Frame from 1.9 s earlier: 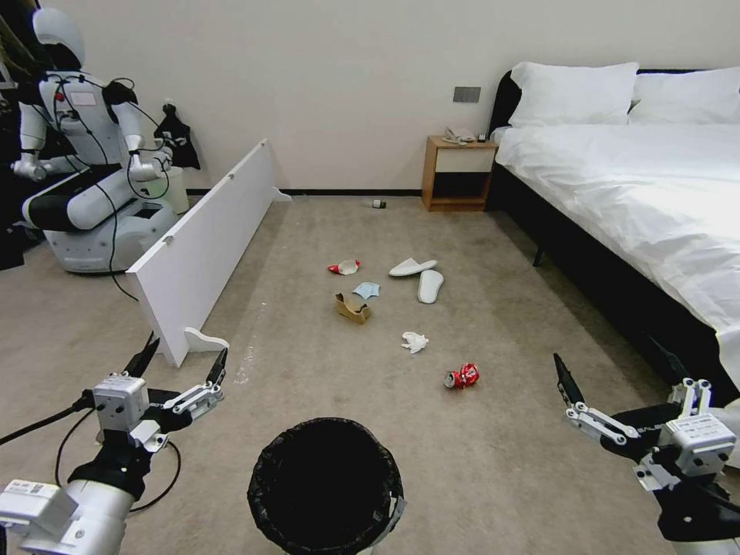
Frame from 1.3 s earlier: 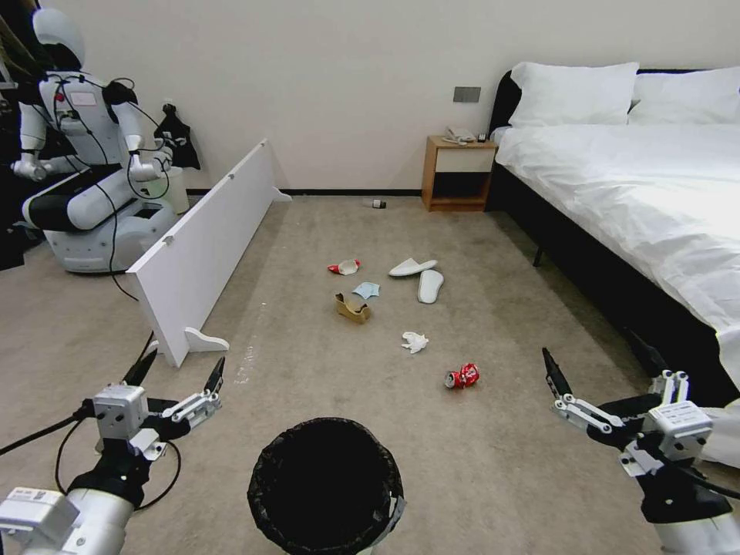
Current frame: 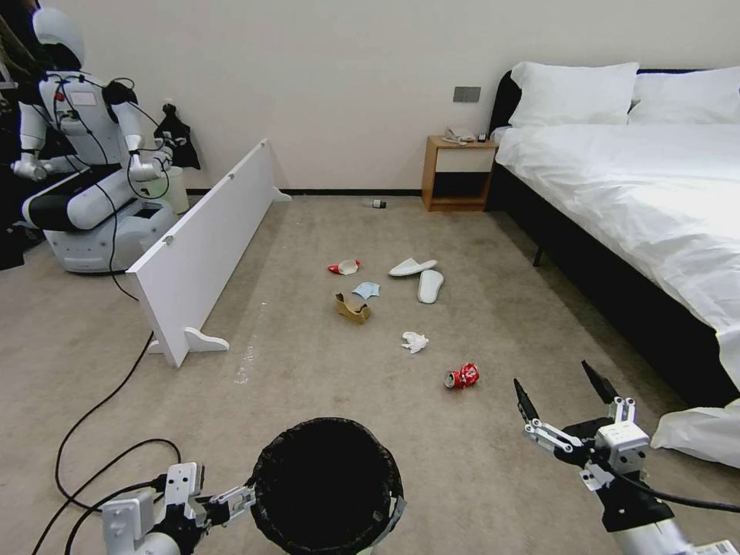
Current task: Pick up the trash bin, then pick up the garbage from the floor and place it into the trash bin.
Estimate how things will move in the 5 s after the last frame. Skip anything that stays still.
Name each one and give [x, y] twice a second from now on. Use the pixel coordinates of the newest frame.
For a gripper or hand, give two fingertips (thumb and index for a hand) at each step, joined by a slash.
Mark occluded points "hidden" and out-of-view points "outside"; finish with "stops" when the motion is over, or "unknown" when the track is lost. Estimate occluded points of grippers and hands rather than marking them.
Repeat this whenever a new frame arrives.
trash bin with black liner: [326, 489] [326, 489] [326, 489] [325, 489] [322, 491] [319, 492] [309, 484] [289, 462] [269, 439] [261, 436] [256, 434]
robot's left gripper: [199, 488]/[257, 481] [203, 485]/[258, 475] [218, 488]/[268, 477] [223, 491]/[273, 480] [228, 492]/[275, 482] [246, 495]/[267, 490] [257, 495]/[259, 494] [228, 462]/[231, 462] [202, 422]/[205, 422] [192, 418]/[195, 417] [189, 419]/[191, 418]
robot's right gripper: [585, 369]/[518, 385] [586, 373]/[518, 390] [589, 376]/[519, 393] [591, 375]/[521, 392] [591, 373]/[520, 391] [592, 370]/[519, 389] [595, 369]/[522, 389] [602, 380]/[529, 396] [596, 404]/[528, 419] [575, 422]/[512, 436] [581, 418]/[518, 432]

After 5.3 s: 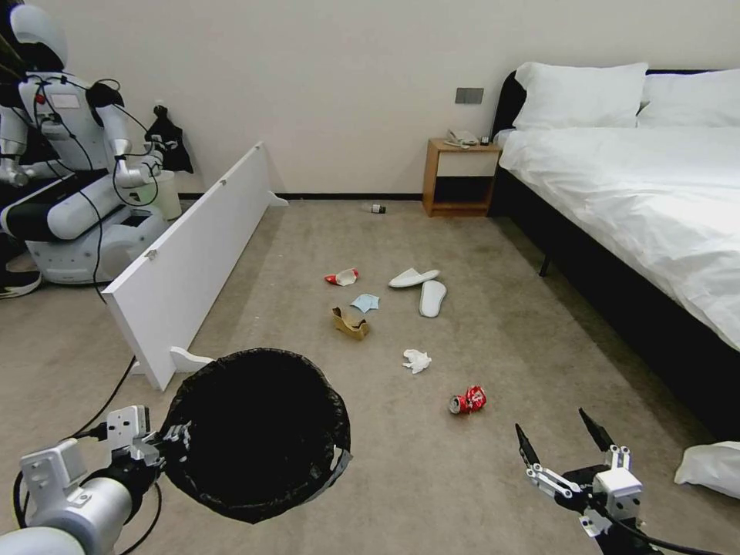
trash bin with black liner: [256, 435] [256, 436] [255, 437] [254, 437] [253, 437] [248, 437] [237, 437] stops
crushed red soda can: [467, 401] [477, 426] [486, 454] [496, 486] [505, 518] [511, 537] stops
crumpled white tissue: [416, 361] [421, 380] [426, 401] [430, 424] [434, 447] [437, 460] stops
black drawstring bag: hidden hidden hidden hidden hidden hidden hidden [47, 88] [84, 121] [114, 143] [130, 148]
human hand: outside outside outside outside outside outside outside [35, 62]/[44, 54] [81, 91]/[90, 83] [111, 111]/[119, 103] [116, 117]/[123, 107]
robot's left gripper: [189, 419]/[191, 418] [191, 420]/[194, 420] [190, 421]/[192, 420] [191, 421]/[193, 420] [191, 421]/[194, 420] [175, 425]/[178, 424] [167, 423]/[170, 422] [163, 424]/[166, 423] stops
robot's right gripper: [583, 417]/[519, 431] [584, 415]/[520, 430] [585, 414]/[521, 428] [584, 413]/[521, 428] [585, 414]/[521, 428] [585, 443]/[524, 451] [566, 489]/[511, 495] [567, 520]/[514, 527] [560, 527]/[510, 530] [554, 525]/[507, 521] [552, 528]/[506, 521]

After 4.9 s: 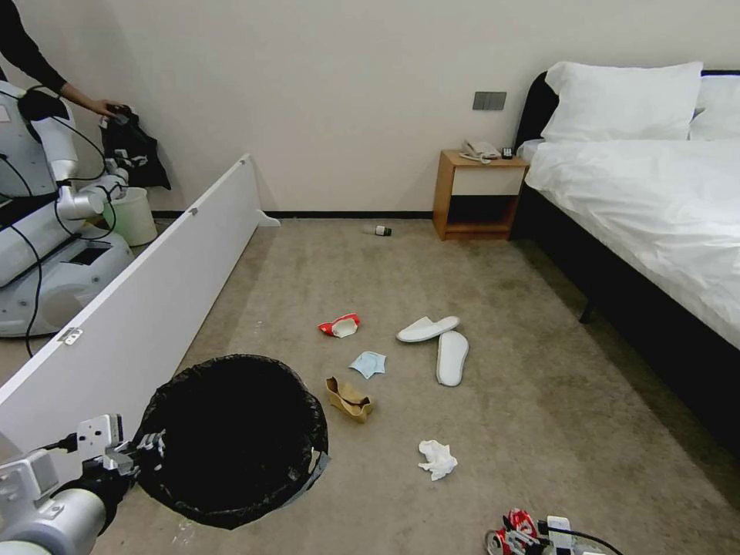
crushed red soda can: [511, 537] [511, 537] [511, 537] [509, 537] [502, 537] [502, 537] [503, 537] [506, 539] [519, 528] [535, 507] [544, 454]
robot's right gripper: [552, 528]/[506, 522] [550, 528]/[504, 520] [545, 528]/[501, 519] [543, 533]/[499, 519] [531, 547]/[491, 521] [537, 546]/[496, 519] [533, 545]/[501, 524] [524, 541]/[510, 533] [525, 536]/[522, 534] [542, 520]/[539, 518] [568, 456]/[565, 455]

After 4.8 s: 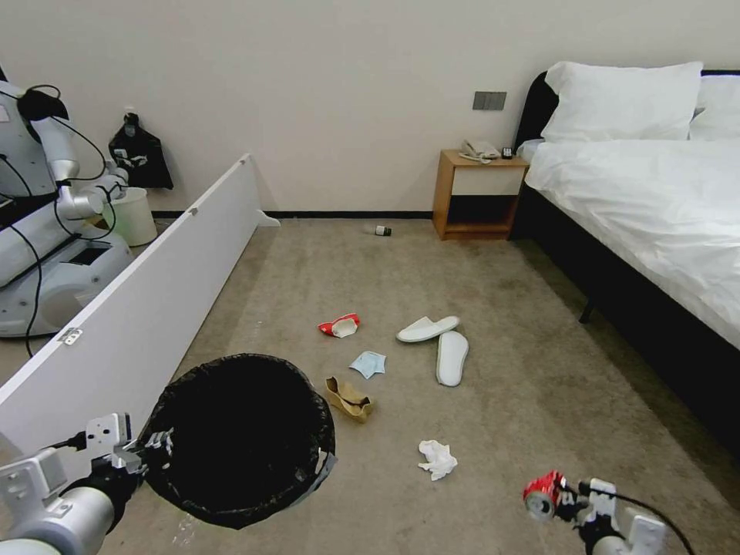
trash bin with black liner: [238, 441] [251, 445] [259, 451] [260, 452] [260, 452] [259, 450] [260, 450] [256, 451] [245, 451] [223, 451] [206, 451]
crushed red soda can: [545, 495] [543, 393] [475, 290] [368, 307] [286, 348] [263, 403] [254, 426] [267, 468] [267, 490] [246, 484] [231, 480]
robot's left gripper: [169, 426]/[172, 425] [183, 428]/[185, 427] [191, 430]/[194, 429] [195, 433]/[198, 433] [194, 431]/[197, 430] [193, 427]/[196, 427] [194, 429]/[197, 428] [191, 428]/[194, 428] [182, 426]/[185, 425] [152, 427]/[155, 426] [145, 432]/[148, 431]
robot's right gripper: [558, 496]/[555, 495] [559, 382]/[556, 382] [492, 284]/[489, 286] [359, 261]/[357, 263] [288, 319]/[285, 321] [264, 374]/[262, 376] [268, 376]/[253, 392] [283, 353]/[245, 395] [365, 295]/[323, 315] [497, 351]/[450, 361] [603, 409]/[544, 410]

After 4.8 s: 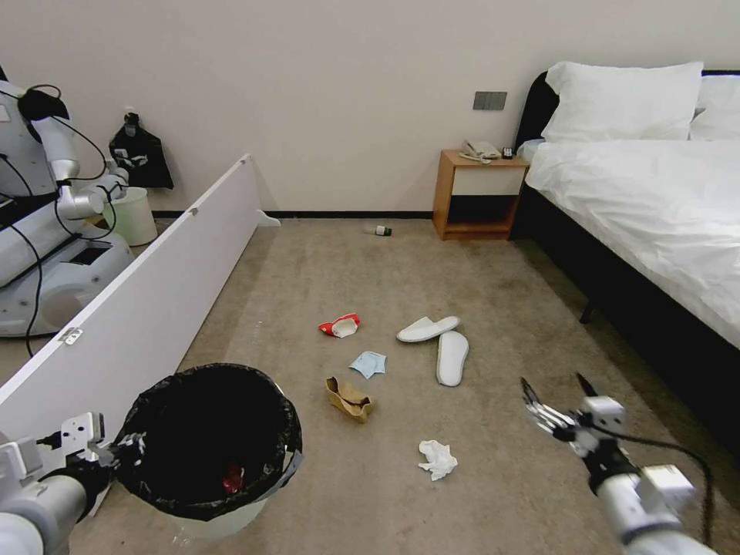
crumpled white tissue: [437, 460] [437, 460] [438, 465] [441, 475] [443, 487] [445, 498] [448, 519] [450, 528] stops
black drawstring bag: [140, 154] [140, 154] [139, 154] [136, 156] [134, 157] [131, 158] [126, 160] stops
robot's right gripper: [575, 377]/[520, 381] [602, 422]/[544, 420] [600, 420]/[542, 420] [600, 420]/[542, 419] [600, 418]/[543, 418] [599, 419]/[542, 419] [599, 418]/[542, 418] [560, 470]/[509, 469] [526, 505]/[480, 505] [501, 528]/[458, 529] [487, 538]/[444, 538]

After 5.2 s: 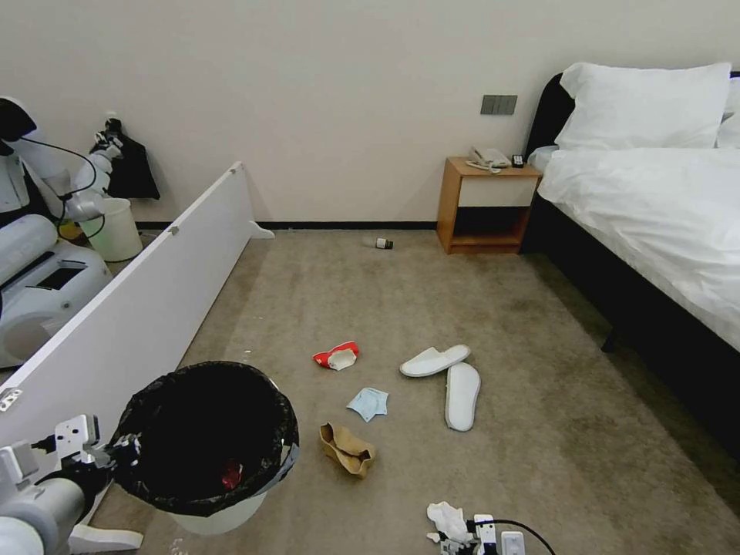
trash bin with black liner: [205, 447] [203, 447] [203, 446] [207, 449] [217, 456] [216, 454] [213, 451] [213, 450] [213, 449] stops
crumpled white tissue: [450, 528] [452, 526] [455, 521] [422, 462] [336, 332] [179, 316] [183, 369] [203, 423] [224, 478] [219, 476] [215, 475]
robot's right gripper: [484, 538]/[441, 537] [474, 535]/[448, 533] [462, 533]/[460, 533] [461, 490]/[461, 490] [355, 345]/[355, 345] [195, 324]/[195, 324] [196, 376]/[196, 377] [204, 401]/[199, 404] [220, 397]/[184, 420] [231, 382]/[179, 417] [324, 274]/[279, 281]

